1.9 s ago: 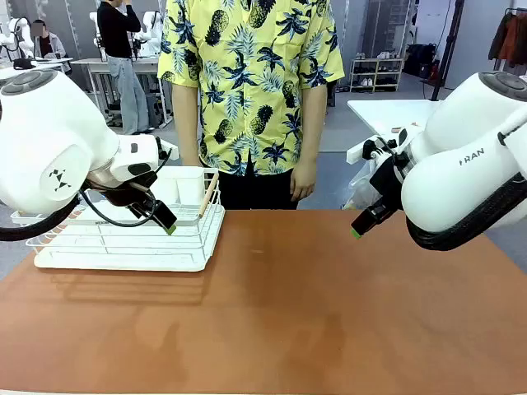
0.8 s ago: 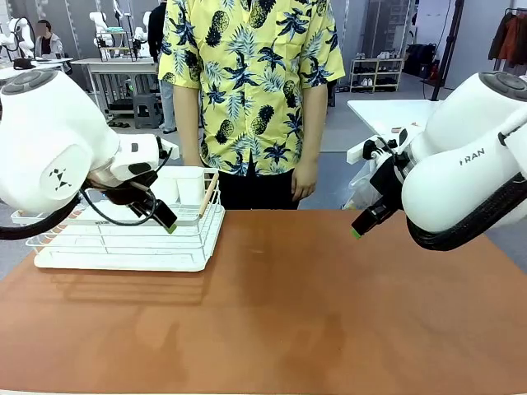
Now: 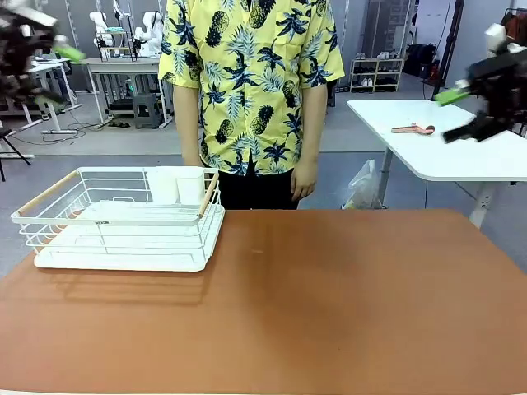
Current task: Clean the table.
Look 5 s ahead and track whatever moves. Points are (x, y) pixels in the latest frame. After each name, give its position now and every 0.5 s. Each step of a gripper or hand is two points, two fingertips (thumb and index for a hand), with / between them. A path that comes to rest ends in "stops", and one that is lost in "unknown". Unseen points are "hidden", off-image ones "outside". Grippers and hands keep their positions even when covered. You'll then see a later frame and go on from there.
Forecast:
pink-handled lint roller: (414, 129) (414, 129) (414, 129) (414, 129) (414, 129) (414, 129) (293, 141) (249, 135) (196, 128) (162, 129) (158, 140)
hand on the left: (203, 186)/(198, 196) (203, 186)/(198, 196) (208, 186)/(203, 195) (213, 185)/(207, 195) (273, 196)/(268, 205) (310, 181)/(304, 189) (275, 156)/(277, 169) (246, 140)/(248, 150) (197, 125)/(195, 136) (160, 122)/(154, 136) (157, 132)/(151, 145)
hand on the right: (291, 193)/(293, 201) (291, 193)/(293, 201) (291, 181)/(293, 188) (290, 169)/(293, 176) (344, 142)/(352, 149) (394, 129)/(404, 132) (298, 140)/(302, 148) (257, 120)/(255, 139) (287, 153)/(287, 167) (328, 199)/(333, 205) (325, 206)/(330, 211)
robot's left gripper: (86, 66)/(71, 103) outside outside stops
robot's right gripper: (443, 138)/(439, 104) outside outside stops

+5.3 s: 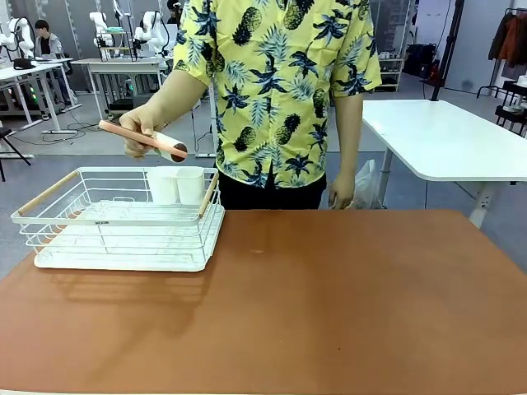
pink-handled lint roller: (149, 142) (135, 140) (131, 140) (125, 140) (117, 140) stops
white wire dish rack: (124, 220) (124, 220) (124, 220) (124, 220) (124, 220) (124, 220) (124, 220) (124, 220) (124, 220) (124, 220) (149, 212)
hand on the left: (148, 133)/(142, 146) (134, 132)/(129, 146) (130, 132)/(125, 146) (124, 132)/(118, 146) (116, 131)/(111, 146) (112, 130)/(106, 146) (106, 137)/(97, 150) (95, 149)/(86, 156) (107, 159)/(96, 166) (122, 185)/(115, 197) (96, 194)/(89, 209)
hand on the right: (330, 205)/(335, 211) (297, 202)/(301, 209) (301, 203)/(305, 209) (302, 204)/(307, 210) (301, 205)/(307, 210) (301, 206)/(306, 211) (299, 206)/(304, 211) (296, 206)/(301, 211) (282, 204)/(286, 210) (246, 202)/(251, 216) (236, 195)/(246, 218)
robot's left gripper: outside (23, 56)/(8, 104) (77, 86)/(57, 126) (96, 107)/(74, 147) (104, 112)/(85, 147) (103, 122)/(94, 137) stops

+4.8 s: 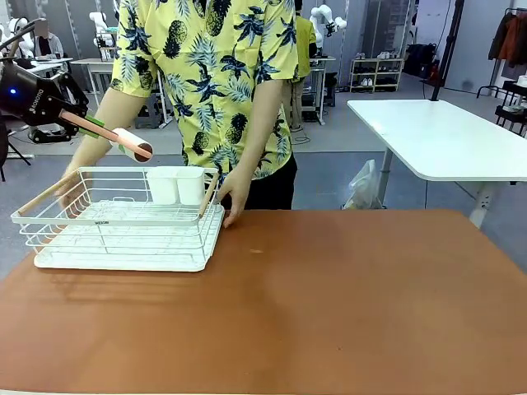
pink-handled lint roller: (114, 137) (114, 137) (114, 137) (114, 137) (100, 138) (100, 176) (102, 190) (113, 203) (121, 214) (125, 221) (144, 226)
white wire dish rack: (124, 220) (187, 200) (251, 180) (294, 167) (269, 157) (247, 152) (252, 150) (259, 150) stops
hand on the left: (74, 202)/(68, 216) (129, 181)/(122, 197) (184, 161)/(176, 177) (216, 142)/(207, 170) (203, 140)/(195, 166) (185, 136)/(180, 161) (191, 133)/(187, 158) (198, 132)/(194, 157) stops
hand on the right: (216, 202)/(225, 225) (266, 185)/(278, 206) (317, 168)/(330, 186) (350, 156)/(361, 179) (331, 143)/(340, 170) (309, 137)/(314, 162) (313, 133)/(316, 157) (320, 132)/(323, 156) stops
robot's left gripper: (101, 126)/(97, 134) (101, 126)/(97, 134) (101, 126)/(97, 134) (101, 126)/(97, 134) (89, 124)/(82, 131) (90, 162)/(84, 166) (93, 177)/(87, 180) (102, 185)/(96, 188) (111, 199)/(106, 202) (116, 209)/(111, 212) (134, 212)/(129, 215)

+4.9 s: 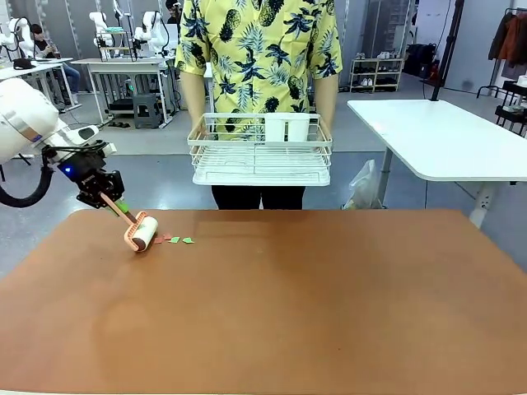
pink-handled lint roller: (134, 225) (185, 228) (177, 211) (128, 180) (80, 150) (67, 133) (66, 133) (66, 133) (66, 133) (66, 133) (82, 124)
white wire dish rack: (260, 151) (261, 151) (261, 151) (260, 151) (259, 151) (254, 153) (251, 168) (263, 216) (263, 225) stops
green paper scrap: (175, 239) (208, 238) (193, 221) (146, 194) (98, 166) (86, 152) (85, 152) (85, 152) (85, 152) (85, 152) (100, 141)
green paper scrap: (188, 240) (207, 233) (186, 212) (138, 184) (91, 155) (78, 140) (77, 140) (77, 140) (77, 140) (77, 140) (93, 131)
hand on the left: (202, 132)/(196, 157) (202, 132)/(197, 157) (201, 132)/(196, 157) (201, 133)/(196, 158) (200, 133)/(195, 158) (195, 135)/(189, 160) (186, 146)/(180, 169) (185, 186)/(177, 203) (185, 189)/(176, 204) (208, 197)/(201, 206) (221, 196)/(218, 205)
hand on the right: (319, 132)/(322, 157) (318, 132)/(321, 157) (318, 132)/(321, 157) (317, 133)/(320, 158) (316, 133)/(320, 158) (313, 135)/(317, 160) (311, 147)/(319, 168) (339, 189)/(348, 206) (345, 193)/(353, 209) (346, 197)/(351, 207) (316, 193)/(318, 203)
robot's left gripper: (128, 212)/(122, 215) (178, 215)/(173, 218) (201, 213)/(194, 216) (157, 145)/(149, 147) (54, 121)/(44, 120) (65, 116)/(55, 116) (64, 116)/(55, 116) (64, 116)/(55, 116) (64, 116)/(55, 116) (64, 116)/(55, 116) (74, 112)/(64, 113)

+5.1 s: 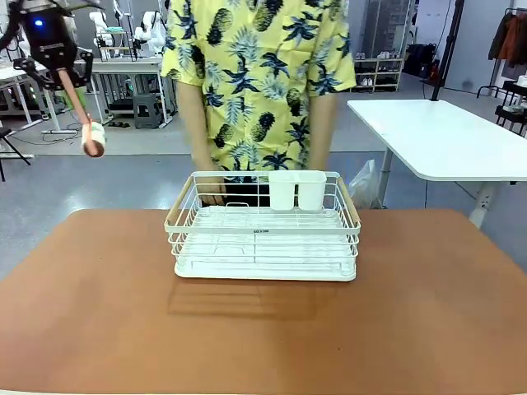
pink-handled lint roller: (86, 122) (107, 146) (112, 183) (108, 207) (106, 217) (106, 227) (105, 234) (102, 247) stops
green paper scrap: (104, 138) hidden hidden hidden hidden hidden hidden (103, 231) stops
green paper scrap: (96, 128) hidden hidden hidden hidden hidden hidden (109, 228) stops
hand on the left: (223, 196)/(221, 205) (187, 188)/(184, 197) (209, 185)/(206, 194) (222, 186)/(218, 195) (219, 187)/(214, 196) (217, 186)/(212, 195) (217, 186)/(212, 195) (217, 186)/(212, 195) (217, 186)/(212, 195) (220, 186)/(215, 195) (221, 187)/(217, 196)
hand on the right: (309, 192)/(310, 202) (281, 186)/(282, 196) (292, 185)/(294, 195) (305, 187)/(307, 197) (307, 188)/(308, 197) (304, 188)/(306, 197) (302, 188)/(304, 197) (302, 188)/(304, 197) (303, 188)/(305, 197) (306, 188)/(308, 197) (308, 188)/(310, 197)
robot's left gripper: (83, 107)/(73, 109) (105, 128)/(99, 132) (102, 162)/(100, 168) (104, 197)/(101, 203) (102, 203)/(98, 208) (103, 197)/(90, 214) (94, 190)/(76, 208) (80, 161)/(57, 179) (82, 166)/(60, 184) stops

